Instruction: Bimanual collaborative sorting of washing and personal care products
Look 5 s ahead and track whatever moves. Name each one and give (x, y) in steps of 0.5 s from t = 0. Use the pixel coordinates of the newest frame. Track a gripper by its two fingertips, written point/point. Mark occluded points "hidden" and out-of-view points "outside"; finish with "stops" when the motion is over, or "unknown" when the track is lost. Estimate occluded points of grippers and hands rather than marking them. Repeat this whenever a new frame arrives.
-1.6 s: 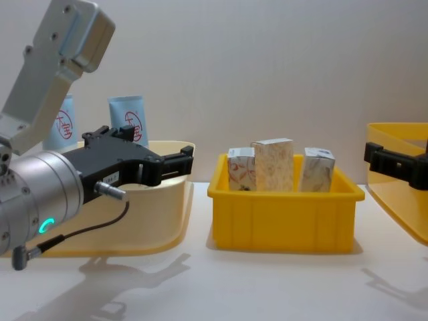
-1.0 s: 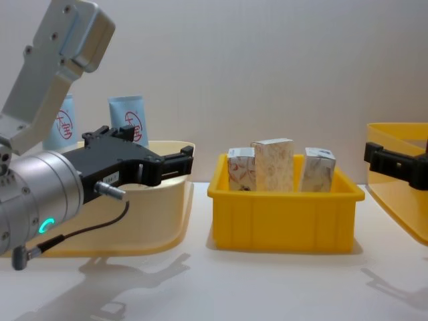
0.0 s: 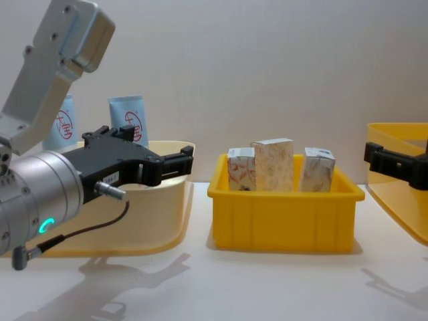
blue and white facial cleanser tube: (132, 158) (132, 158) (132, 158) (132, 158) (132, 158) (132, 158) (129, 158) (129, 148) (142, 120) (162, 85) (187, 80)
left gripper: (189, 152)/(130, 131) (176, 145)/(117, 130) (163, 139)/(104, 128) (150, 132)/(90, 127) (158, 135)/(104, 134) (156, 138)/(107, 137) (143, 138)/(118, 137) (139, 127)/(124, 126) (151, 96)/(137, 96) (171, 56)/(157, 58) (197, 49)/(183, 50)

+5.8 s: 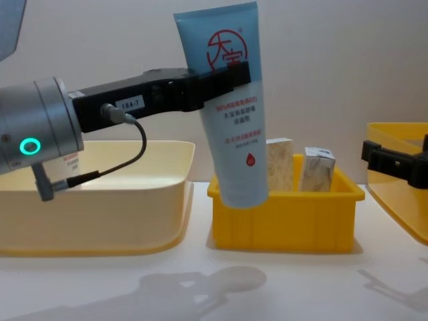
blue and white facial cleanser tube: (231, 105) (235, 109) (237, 111) (237, 111) (237, 112) (237, 112) (237, 111) (235, 113) (261, 103) (307, 84) (352, 66)
left gripper: (246, 72)/(231, 72) (250, 76)/(234, 75) (252, 78)/(237, 77) (253, 79)/(237, 77) (253, 79)/(237, 77) (253, 79)/(237, 78) (253, 79)/(237, 78) (257, 79)/(235, 77) (262, 80)/(232, 76) (266, 81)/(228, 75) (270, 82)/(224, 74)
right gripper: (366, 150)/(427, 143) (347, 136)/(402, 128) (321, 133)/(372, 122) (287, 145)/(335, 130) (252, 157)/(297, 137) (224, 167)/(266, 145) (213, 170)/(243, 154) (212, 171)/(234, 158) (236, 160)/(258, 149) (278, 142)/(300, 133) (320, 124)/(341, 117)

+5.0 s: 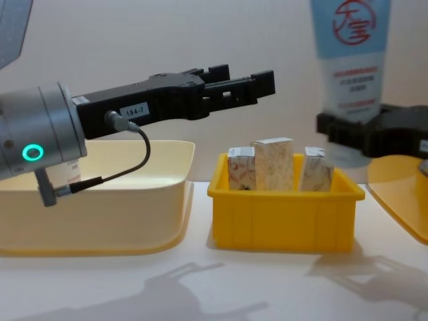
blue and white facial cleanser tube: (352, 66) (406, 37) hidden hidden hidden hidden hidden hidden hidden hidden hidden
left gripper: (270, 82)/(224, 74) (270, 82)/(224, 74) (270, 82)/(224, 74) (270, 82)/(224, 74) (270, 82)/(224, 74) (270, 82)/(224, 74) (270, 82)/(224, 74) (270, 82)/(224, 74) (270, 82)/(224, 74) (268, 87)/(221, 77) (257, 108)/(208, 96)
right gripper: (320, 124)/(341, 117) (384, 93)/(403, 89) outside outside outside outside outside outside outside outside (389, 135)/(427, 131)

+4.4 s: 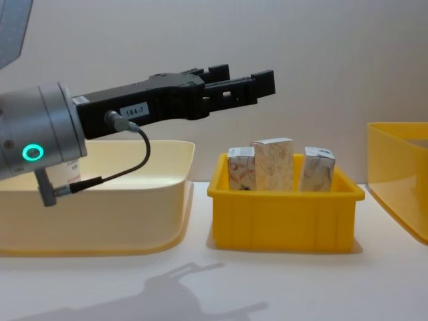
left gripper: (270, 82)/(224, 74) (259, 104)/(211, 92) (246, 125)/(194, 110) (224, 142)/(170, 124) (200, 150)/(143, 130) (190, 152)/(132, 131) stops
right gripper: outside outside (381, 141)/(427, 137) (369, 151)/(427, 146) (369, 151)/(427, 146) (369, 151)/(427, 146) (363, 150)/(423, 144) (343, 145)/(402, 139) (321, 142)/(378, 136) (304, 143)/(359, 138) (295, 153)/(348, 147)

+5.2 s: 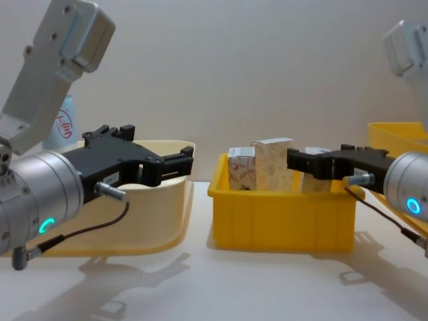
white carton with gray floral pattern: (316, 184) (316, 184) (311, 181) (306, 178) (337, 126) (369, 73) (388, 42) hidden hidden hidden hidden
right gripper: (291, 157)/(344, 151) (284, 165)/(334, 159) (288, 162)/(327, 157) (293, 159)/(320, 156) (325, 103)/(354, 100) (357, 47)/(389, 45) (377, 13)/(409, 11) outside outside outside outside

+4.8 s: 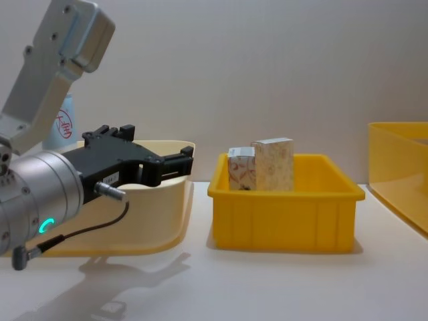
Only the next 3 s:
right gripper: outside outside (421, 129)/(427, 127) (413, 121)/(427, 119) (405, 113)/(427, 110) (393, 119)/(427, 115) (372, 146)/(427, 141)

